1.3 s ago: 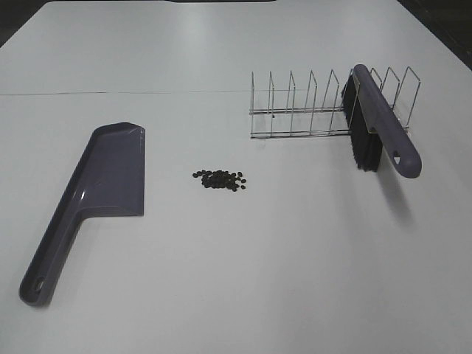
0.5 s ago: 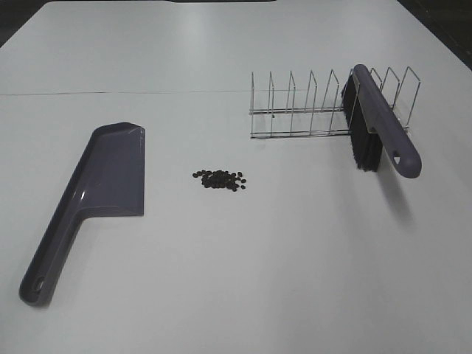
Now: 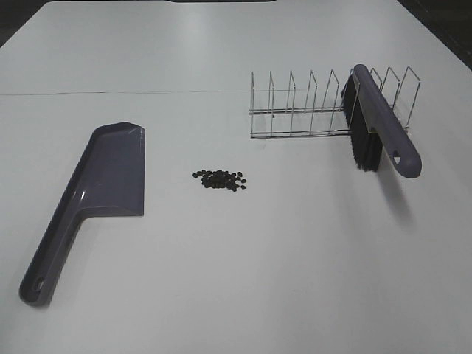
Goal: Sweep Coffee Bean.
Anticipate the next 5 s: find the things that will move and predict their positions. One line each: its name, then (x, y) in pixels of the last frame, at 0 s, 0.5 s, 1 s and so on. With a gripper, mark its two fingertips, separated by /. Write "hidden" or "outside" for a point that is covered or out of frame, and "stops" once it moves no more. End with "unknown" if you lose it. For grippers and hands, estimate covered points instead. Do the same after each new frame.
gray dustpan: (93, 196) (93, 196) (93, 196) (93, 196) (93, 196) (93, 196) (93, 196) (94, 196) (98, 196) (95, 195) (98, 187)
left gripper: outside outside outside outside outside (0, 244)/(25, 240) (13, 239)/(67, 235) (43, 233)/(86, 232) (55, 232)/(80, 237) (46, 225)/(68, 234) (45, 211)/(66, 222)

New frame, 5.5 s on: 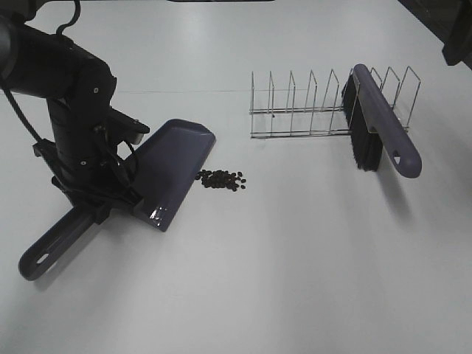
gray dustpan: (135, 190) (119, 186) (128, 181) (132, 184) (131, 189) (130, 190) (129, 191) (125, 194) (128, 200) (141, 204) (144, 208)
gray hand brush with black bristles: (377, 123) (377, 123) (377, 123) (377, 123) (382, 115) (402, 84) (416, 53) (405, 78) (381, 142) (346, 168) (278, 161)
left gripper: (79, 212)/(100, 223) (61, 204)/(82, 217) (72, 202)/(93, 214) (77, 205)/(99, 217) (76, 211)/(99, 222) (75, 212)/(97, 223) (74, 213)/(96, 225) (70, 216)/(92, 228) (72, 223)/(94, 235) (83, 227)/(105, 240) (86, 232)/(108, 245)
right gripper: (449, 65)/(471, 66) (412, 74)/(471, 73) (379, 74)/(434, 75) (362, 89)/(408, 92) (363, 100)/(398, 102) (387, 68)/(408, 63) (405, 34)/(418, 25) (389, 59)/(406, 50) (360, 128)/(379, 118) (319, 159)/(338, 149) (250, 151)/(269, 142)

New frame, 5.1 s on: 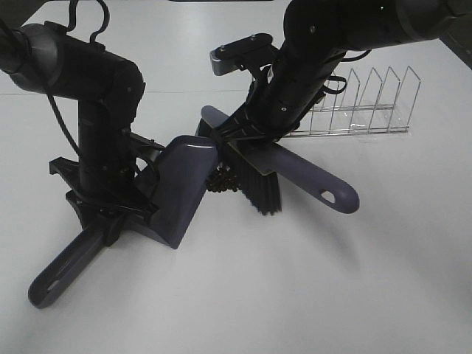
gray dustpan: (144, 209) (143, 211) (135, 217) (123, 221) (126, 226) (129, 231) (130, 233) (128, 236) (127, 237) (127, 237) (118, 233)
gray hand brush with black bristles: (268, 159) (215, 149) (265, 111) (321, 143) (277, 162) (232, 181) (204, 142) (250, 161) (263, 204) (216, 188) (240, 166)
pile of coffee beans: (219, 181) (174, 198) (164, 200) (153, 203) (152, 206) (151, 210) (151, 210) (150, 212) (150, 214) (149, 214) (138, 210)
left gripper: (86, 232)/(108, 246) (87, 236)/(110, 249) (77, 243)/(99, 256) (63, 249)/(86, 262) (65, 254)/(88, 267) (66, 260)/(90, 273) (67, 262)/(91, 275) (66, 265)/(90, 278) (65, 267)/(89, 281) (65, 267)/(89, 281) (57, 264)/(82, 277)
right gripper: (240, 150)/(260, 140) (196, 135)/(212, 124) (242, 97)/(259, 85) (292, 129)/(311, 117) (252, 145)/(271, 134) (211, 161)/(231, 152) (181, 125)/(200, 114) (221, 146)/(241, 134) (237, 188)/(259, 177) (195, 174)/(216, 164) (223, 152)/(243, 143)

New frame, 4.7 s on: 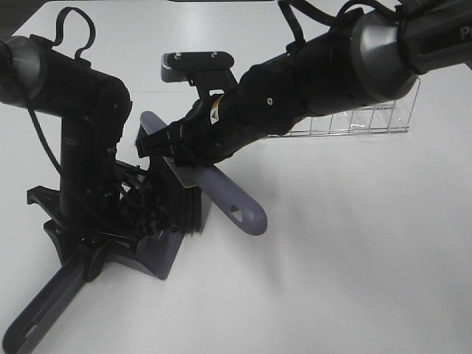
gray dustpan: (127, 237) (111, 230) (95, 222) (83, 216) (85, 214) (88, 213) (91, 202) (94, 187) (95, 188) (101, 191) (107, 181)
gray hand brush with black bristles: (194, 179) (280, 155) (366, 131) (433, 114) (423, 126) (412, 138) (396, 129) (378, 112) stops
pile of coffee beans: (148, 215) (129, 206) (110, 198) (95, 191) (98, 189) (101, 188) (104, 178) (108, 162) (108, 163) (113, 170) (115, 163)
left gripper: (65, 267)/(89, 281) (51, 262)/(76, 274) (36, 257)/(63, 266) (26, 253)/(53, 260) (30, 251)/(58, 258) (34, 249)/(62, 256) (39, 239)/(67, 245) (45, 226)/(72, 231) (46, 225)/(73, 231) (54, 224)/(82, 230) (54, 214)/(101, 218)
right gripper: (176, 165)/(196, 156) (264, 140)/(285, 131) (353, 114)/(373, 105) (421, 96)/(442, 87) (411, 109)/(432, 101) (402, 122)/(422, 115) (385, 115)/(405, 109) (364, 98)/(385, 94) (357, 93)/(394, 89) outside outside

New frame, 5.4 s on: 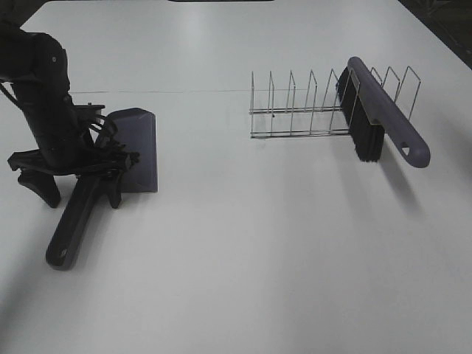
left gripper: (55, 207)/(116, 208) (35, 185)/(87, 185) (16, 164)/(58, 163) (0, 146)/(35, 145) outside outside outside outside outside outside outside

